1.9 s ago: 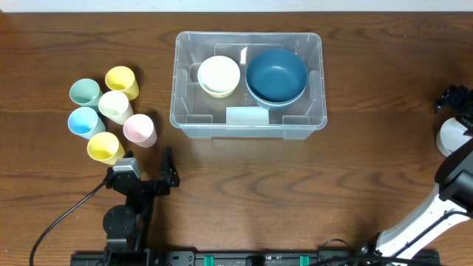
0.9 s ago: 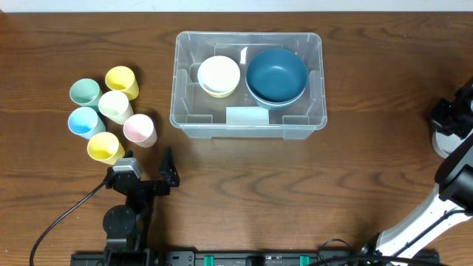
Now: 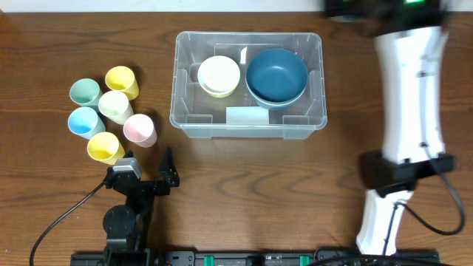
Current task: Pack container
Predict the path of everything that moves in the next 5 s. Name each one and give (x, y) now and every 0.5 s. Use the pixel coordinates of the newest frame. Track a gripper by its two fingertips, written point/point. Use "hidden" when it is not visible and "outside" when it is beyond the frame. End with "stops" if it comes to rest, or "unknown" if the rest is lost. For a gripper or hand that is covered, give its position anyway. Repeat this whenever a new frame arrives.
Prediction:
small pale blue bowl: (347, 1) (215, 24) (214, 49) (215, 67) (216, 73) stops
robot's left gripper: (133, 151)/(168, 148) (133, 151)/(168, 148) (133, 151)/(168, 148) (133, 151)/(168, 148) (133, 151)/(168, 148) (133, 151)/(168, 148) (133, 151)/(168, 148) (138, 151)/(174, 150) (118, 155)/(162, 152) (132, 143)/(171, 139) (94, 131)/(130, 115)
robot's right gripper: outside (196, 48)/(196, 48) (200, 70)/(200, 70) (203, 79)/(204, 78) (193, 68)/(219, 50) (202, 31)/(234, 13) (362, 3)/(401, 16) (424, 20)/(458, 45) stops

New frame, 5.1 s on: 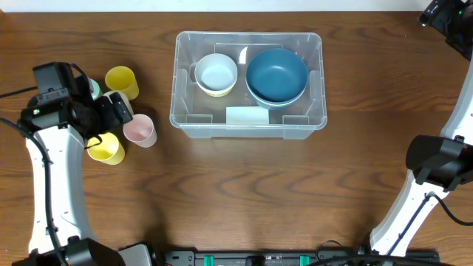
pink cup: (140, 131) (140, 131) (140, 131) (140, 131) (140, 131) (142, 130) (145, 129) (163, 110) (206, 72) (220, 74) (228, 87)
robot's left gripper: (93, 127)/(127, 110) (108, 132)/(135, 119) (120, 126)/(146, 119) (121, 126)/(146, 121) (120, 123)/(140, 119) (130, 131)/(140, 129) (135, 138)/(135, 137) (146, 106)/(146, 106) (196, 64)/(197, 64) (208, 74)/(209, 74) (220, 90)/(221, 90)

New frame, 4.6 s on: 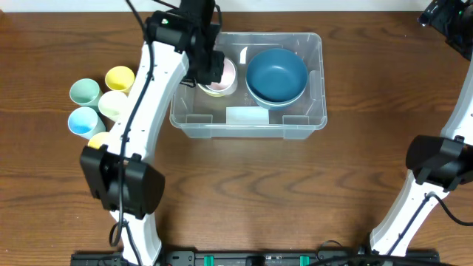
pink cup: (221, 76) (229, 90) (235, 98) (239, 101) (241, 104) stops
robot's left gripper: (209, 78)/(209, 78) (221, 93)/(222, 93) (223, 95)/(224, 95) (228, 99)/(228, 100) (228, 106)/(229, 106) (223, 101)/(232, 104) (183, 66)/(208, 71) (102, 57)/(130, 53) (123, 76)/(147, 74) (132, 82)/(148, 81) (138, 86)/(138, 86)

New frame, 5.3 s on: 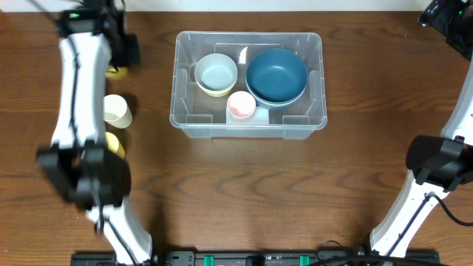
yellow cup: (113, 63) hidden hidden (241, 92) (241, 101) stops
robot's left gripper: (123, 58)/(124, 58) (204, 38)/(205, 38) (238, 76)/(239, 76) (251, 98)/(252, 98) (246, 99)/(255, 103) (224, 85)/(239, 90) (119, 72)/(137, 69) (124, 98)/(140, 96) (120, 113)/(135, 110) (130, 120)/(131, 120) (175, 65)/(176, 65)

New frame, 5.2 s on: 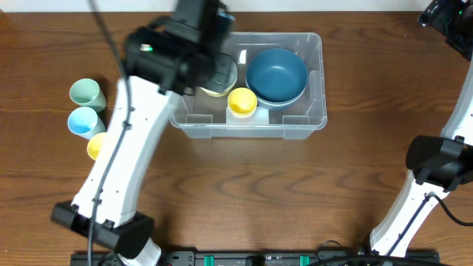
yellow cup: (106, 149) (106, 149) (106, 149) (106, 149) (106, 149) (106, 149) (106, 149) (106, 149) (116, 144) (128, 137) (161, 92)
robot's left gripper: (219, 71)/(220, 72) (251, 96)/(252, 97) (252, 98)/(253, 99) (243, 98)/(257, 106) (212, 75)/(235, 84) (103, 100)/(131, 96) (116, 133)/(139, 127) (115, 145)/(137, 138) (127, 146)/(128, 145) (143, 131)/(144, 131) (178, 96)/(179, 96)

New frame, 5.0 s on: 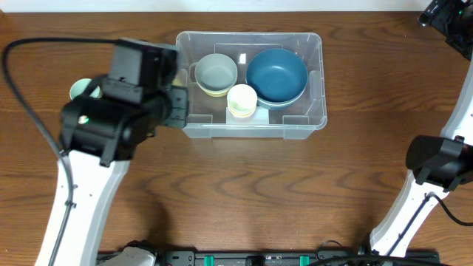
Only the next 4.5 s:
yellow cup: (161, 92) (195, 98) (197, 108) (196, 112) stops
robot's left gripper: (178, 96)/(179, 96) (206, 102)/(206, 102) (208, 109)/(208, 110) (207, 113)/(208, 113) (206, 118)/(207, 118) (202, 116)/(211, 119) (192, 84)/(209, 89) (81, 56)/(105, 52) (86, 80)/(107, 75) (94, 90)/(107, 86)

